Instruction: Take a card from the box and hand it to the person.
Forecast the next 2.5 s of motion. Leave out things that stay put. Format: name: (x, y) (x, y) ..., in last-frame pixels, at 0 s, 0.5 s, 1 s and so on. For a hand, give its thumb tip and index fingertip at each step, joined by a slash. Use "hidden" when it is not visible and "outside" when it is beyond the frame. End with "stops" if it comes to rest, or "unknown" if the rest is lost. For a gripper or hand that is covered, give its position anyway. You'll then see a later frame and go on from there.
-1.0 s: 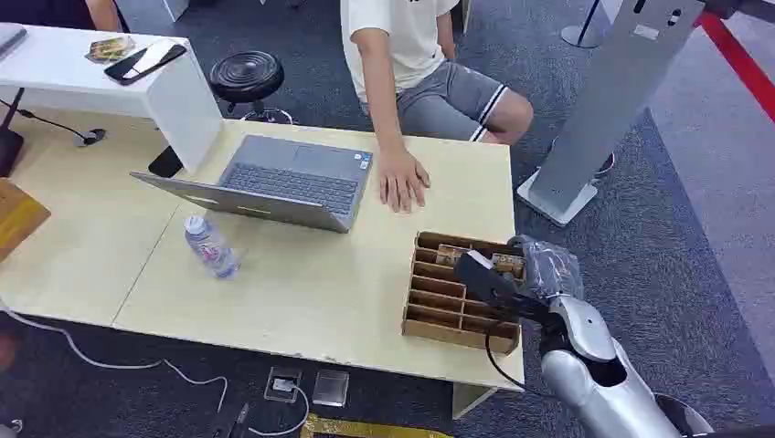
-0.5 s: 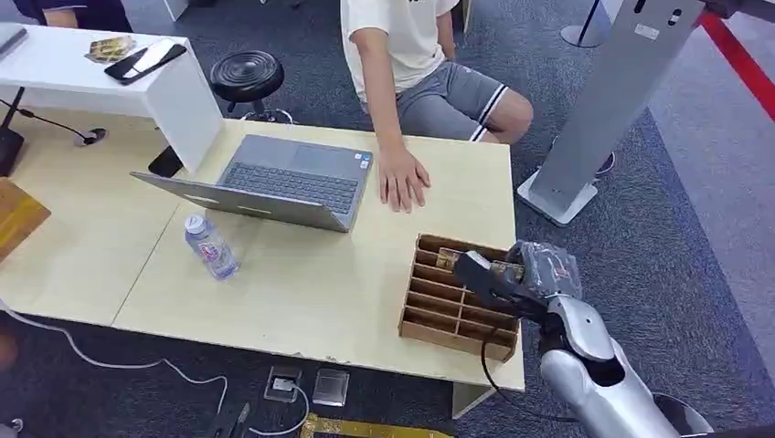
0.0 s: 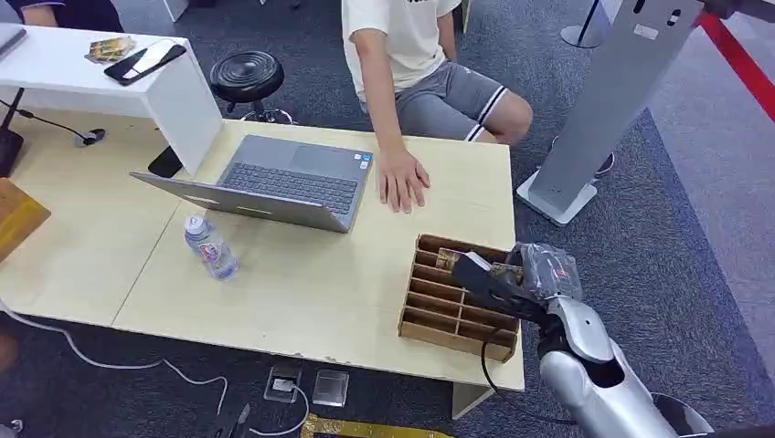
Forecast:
gold printed card: (506, 273) (504, 248) (502, 222) (494, 200) (441, 206) (184, 94)
human hand on the left: (429, 185)/(423, 205) (450, 172)/(447, 195) (472, 158)/(471, 186) (500, 154)/(494, 190) (441, 178)/(455, 206) (190, 90)/(194, 97)
right robot hand: (506, 278)/(507, 263) (507, 254)/(508, 239) (509, 229)/(508, 215) (504, 206)/(504, 194) (470, 219)/(470, 191) (482, 249)/(488, 177)

